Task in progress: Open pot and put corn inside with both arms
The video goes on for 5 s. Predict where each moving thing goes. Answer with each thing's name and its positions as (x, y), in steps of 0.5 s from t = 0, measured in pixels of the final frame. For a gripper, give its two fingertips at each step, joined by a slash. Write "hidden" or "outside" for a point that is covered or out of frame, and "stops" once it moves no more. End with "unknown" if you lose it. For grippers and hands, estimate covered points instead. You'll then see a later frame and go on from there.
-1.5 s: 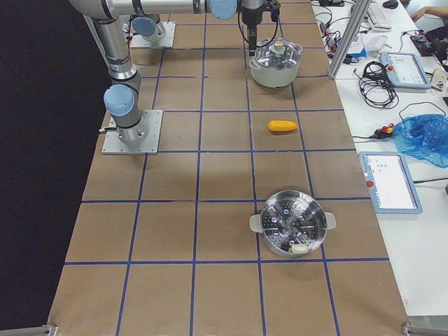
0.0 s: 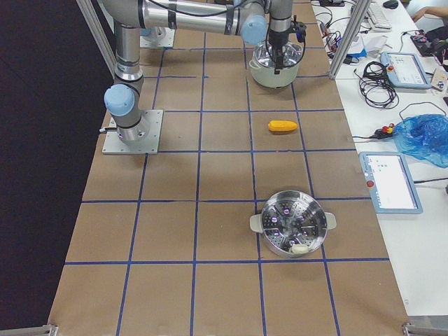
yellow corn cob: (282, 126) (282, 126) (282, 126) (283, 126) (281, 104) (279, 83) (283, 67) (286, 54) (283, 59) (280, 63) (278, 66)
glass pot lid: (278, 52) (278, 52) (278, 52) (278, 52) (277, 44) (276, 38) hidden hidden hidden hidden (270, 34)
left gripper (near arm): (277, 74)/(277, 68) (285, 116)/(285, 110) (283, 133)/(283, 126) (282, 130)/(282, 125) (279, 109)/(279, 104) (277, 89)/(277, 84) (281, 73)/(281, 68) (285, 59)/(285, 54) (282, 59)/(282, 54) (280, 59)/(280, 54) (274, 59)/(274, 53)
right gripper (far arm): outside (286, 29)/(285, 24) (287, 42)/(285, 37) (281, 50)/(280, 45) (279, 41)/(278, 36) (277, 32)/(276, 29) (275, 27)/(274, 23) (273, 23)/(272, 19) (272, 25)/(272, 22) (272, 28)/(271, 24) (272, 29)/(271, 25)

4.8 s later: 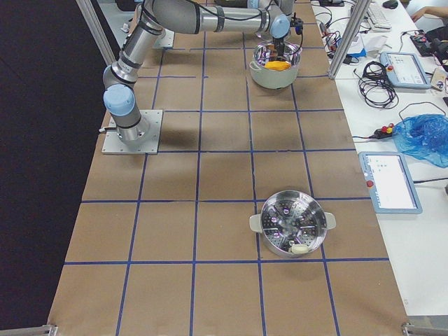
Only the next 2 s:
left gripper (near arm): (279, 60)/(279, 54) (267, 57)/(267, 52) (255, 55)/(255, 50) (243, 53)/(243, 48) (244, 53)/(244, 48)

